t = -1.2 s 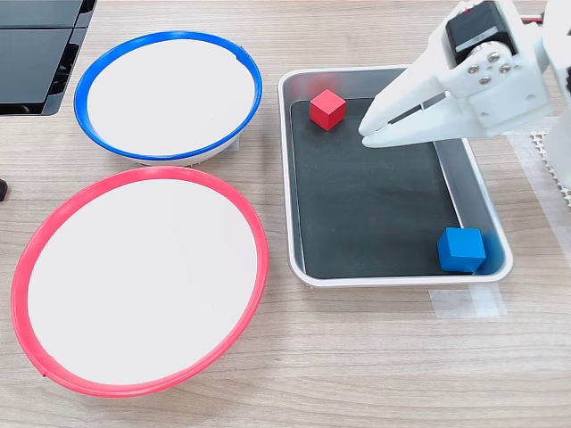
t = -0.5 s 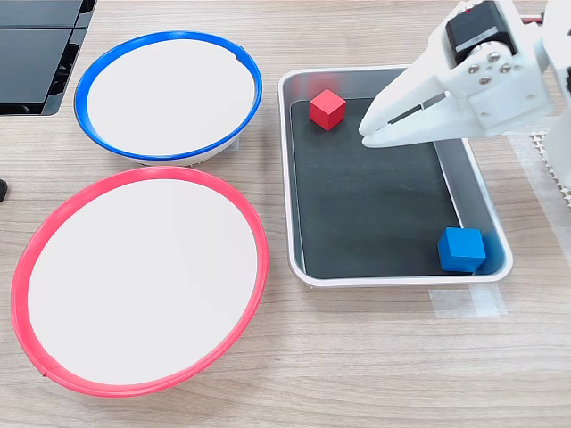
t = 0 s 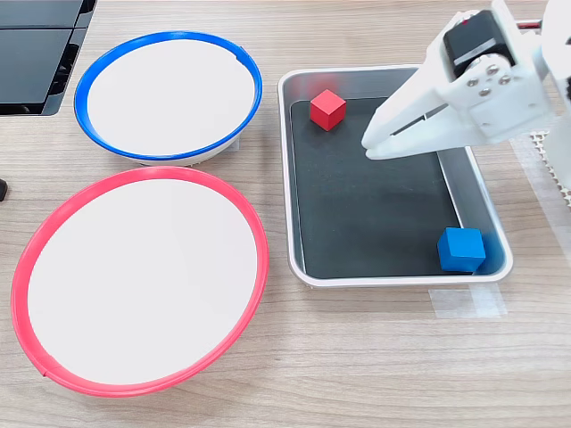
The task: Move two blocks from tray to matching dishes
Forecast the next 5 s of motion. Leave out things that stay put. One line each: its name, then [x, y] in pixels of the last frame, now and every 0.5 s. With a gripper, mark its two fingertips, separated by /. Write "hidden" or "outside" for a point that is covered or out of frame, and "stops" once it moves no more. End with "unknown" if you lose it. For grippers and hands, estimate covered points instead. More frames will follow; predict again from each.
red cube: [327, 110] [327, 110] [327, 110] [337, 133] [344, 152] [344, 155] [319, 164] [249, 207] [132, 292] stops
white robot gripper: [363, 144]/[368, 155] [343, 122]/[366, 136] [324, 100]/[365, 117] [329, 102]/[356, 113] [312, 114]/[354, 118] [309, 146]/[356, 136] [292, 177]/[331, 156] [249, 198]/[288, 174] [207, 223]/[241, 200] [431, 222]/[426, 177] [450, 242]/[441, 194]

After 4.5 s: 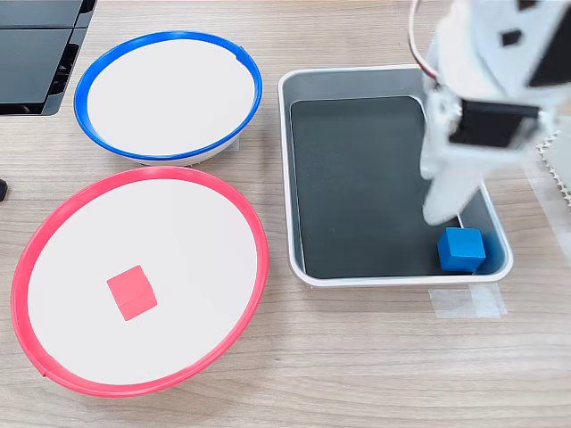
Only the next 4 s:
blue cube: [461, 250] [460, 248] [459, 246] [365, 180] [272, 114] [173, 100] [170, 115] stops
white robot gripper: [431, 222]/[426, 177] [450, 242]/[441, 194] [468, 261]/[456, 211] [361, 189]/[372, 157] [253, 117]/[289, 103] [169, 72]/[205, 72] [199, 25]/[210, 36] [279, 77]/[286, 88] [360, 128]/[363, 140]

